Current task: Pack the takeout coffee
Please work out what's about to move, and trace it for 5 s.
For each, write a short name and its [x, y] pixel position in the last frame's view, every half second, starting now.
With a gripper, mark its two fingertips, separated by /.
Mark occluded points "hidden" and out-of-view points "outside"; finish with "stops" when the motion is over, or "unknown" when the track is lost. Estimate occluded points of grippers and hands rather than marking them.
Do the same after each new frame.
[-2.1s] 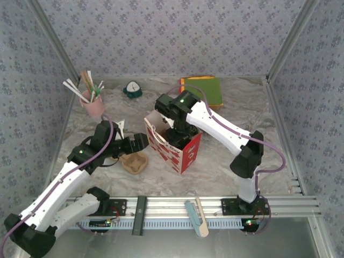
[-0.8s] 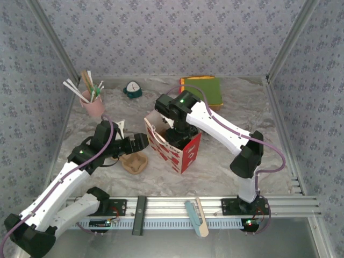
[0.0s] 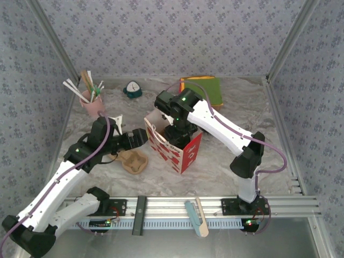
coffee cup with black lid: [183, 142] [183, 139] [183, 136] [184, 134] [185, 132] stops
robot's left gripper: [131, 141]/[147, 135] [126, 131]/[143, 125] [137, 118]/[148, 115] [155, 110]/[156, 109] [165, 110]/[165, 110] [171, 115]/[171, 115] [172, 119]/[172, 119] [172, 120]/[172, 120] stops
robot's right gripper: [174, 143]/[187, 135] [175, 137]/[188, 129] [175, 134]/[188, 126] [177, 132]/[190, 125] [178, 130]/[192, 123] stops

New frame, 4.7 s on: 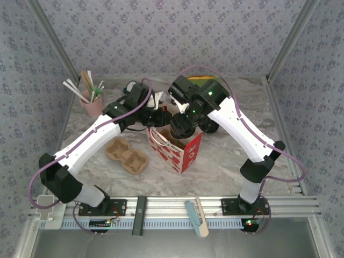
coffee cup with black lid: [186, 132] [186, 132] [186, 132] [185, 132] [185, 132] [184, 134] [184, 137] [184, 140] [184, 142] stops
robot's left gripper: [173, 121]/[173, 121] [173, 122]/[173, 122] [173, 122]/[173, 122] [173, 122]/[173, 122] [166, 117]/[167, 116] [148, 107]/[158, 104] [131, 108]/[146, 103] [127, 112]/[143, 106] [127, 114]/[142, 108] stops
robot's right gripper: [178, 130]/[192, 123] [179, 130]/[193, 123] [179, 130]/[193, 123] [179, 130]/[193, 123] [178, 129]/[192, 122] [176, 133]/[190, 126] [176, 136]/[189, 129] [176, 140]/[189, 133] [177, 142]/[190, 135] stops

